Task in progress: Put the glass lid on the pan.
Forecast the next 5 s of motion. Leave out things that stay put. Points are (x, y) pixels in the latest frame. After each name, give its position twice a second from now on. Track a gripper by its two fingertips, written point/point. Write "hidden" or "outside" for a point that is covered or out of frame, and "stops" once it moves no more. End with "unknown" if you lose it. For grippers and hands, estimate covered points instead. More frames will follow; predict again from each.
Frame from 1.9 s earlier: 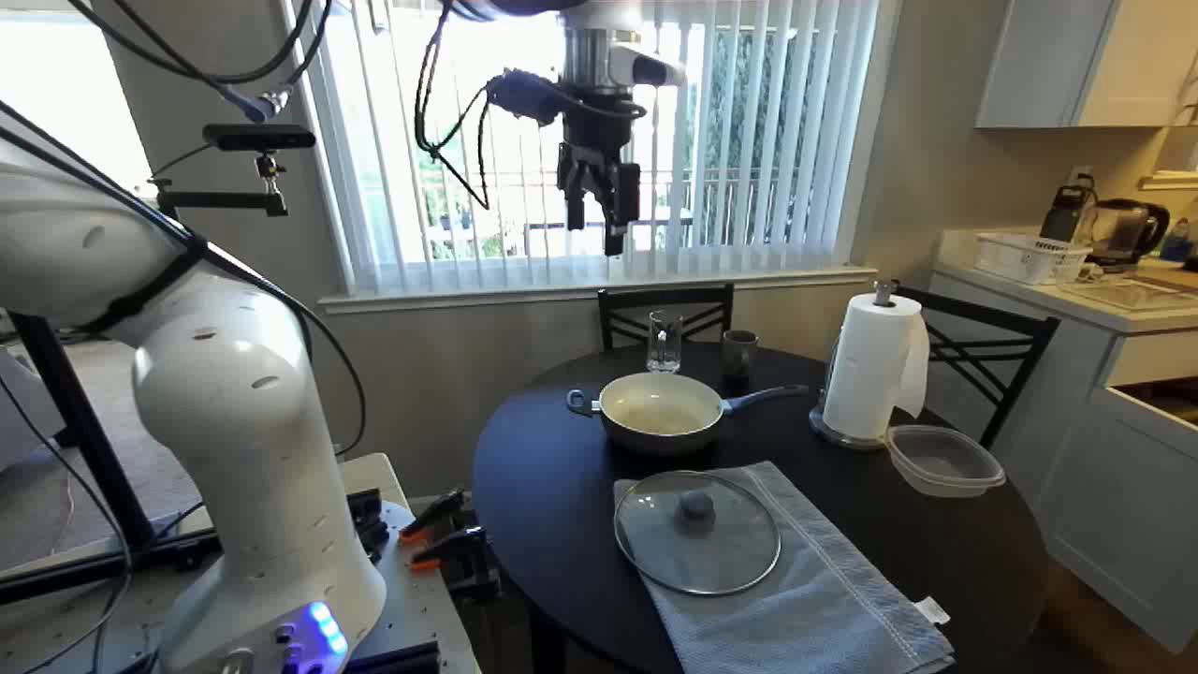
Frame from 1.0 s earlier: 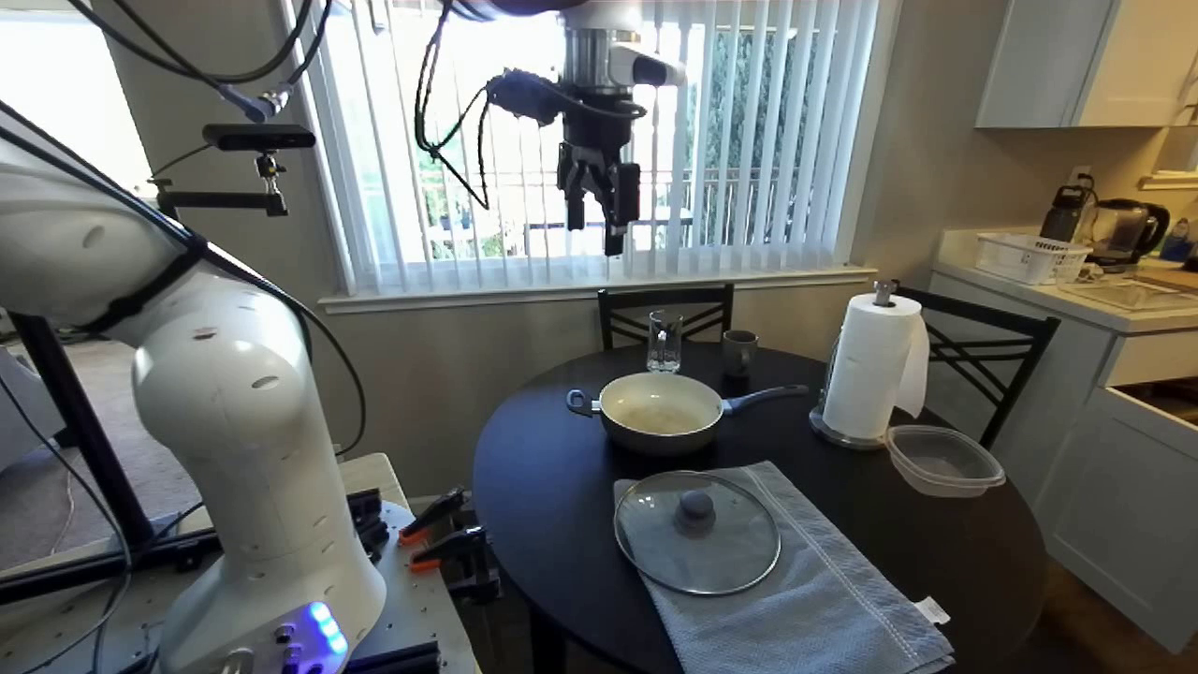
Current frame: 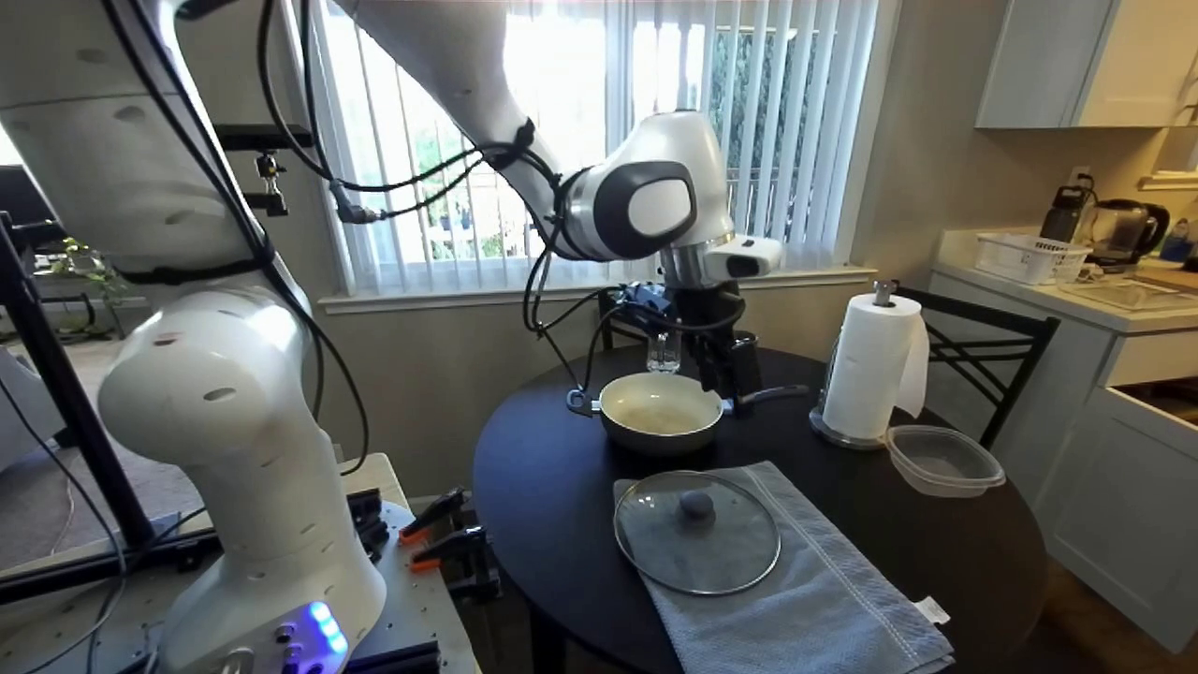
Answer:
gripper: (745, 414)/(713, 388) (702, 481)/(679, 448) (702, 486)/(679, 454) (702, 486)/(679, 454) (700, 478)/(677, 447) (694, 470)/(677, 438) (702, 494)/(692, 459) (689, 511)/(686, 475) (684, 517)/(682, 481) (700, 525)/(697, 488) (696, 534)/(692, 498)

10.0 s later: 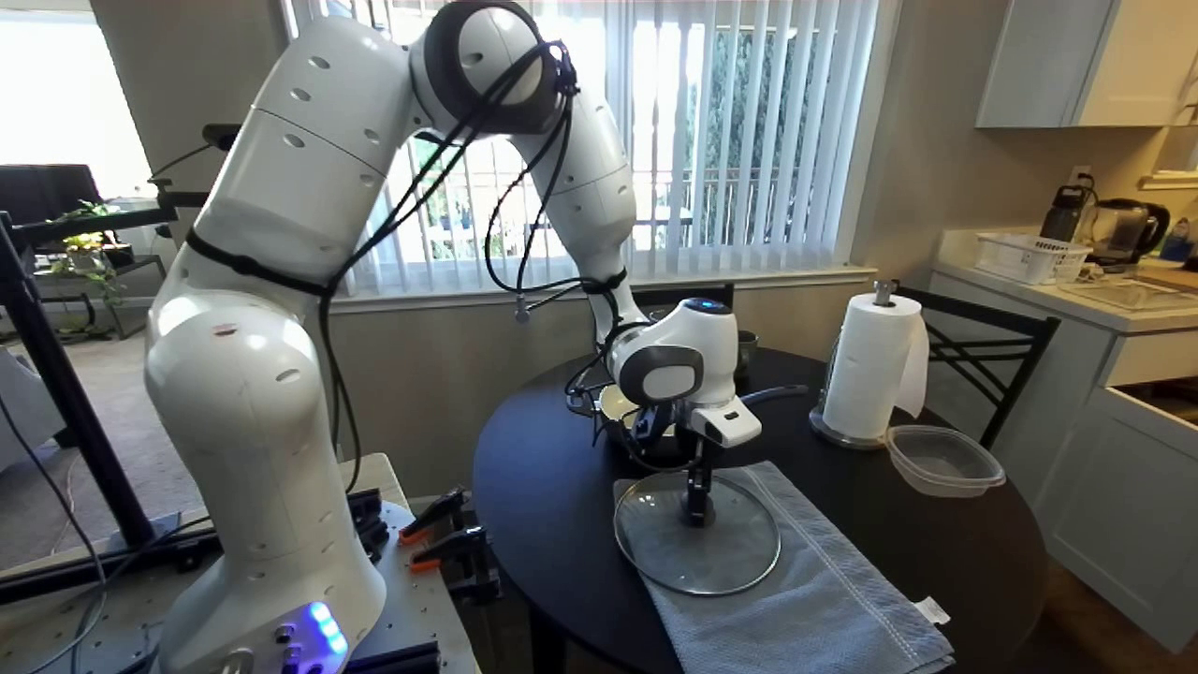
glass lid with dark knob: (698, 530) (698, 529) (698, 510) (697, 478) (693, 455) (688, 433) (683, 413) (674, 402) stops
gripper: (698, 523)/(700, 500) (699, 522)/(701, 500) (699, 500)/(699, 481) (701, 461)/(698, 445) (697, 419)/(691, 407) (697, 412)/(688, 403) (691, 401)/(679, 394) (685, 392)/(670, 386) (677, 383)/(661, 378) stops

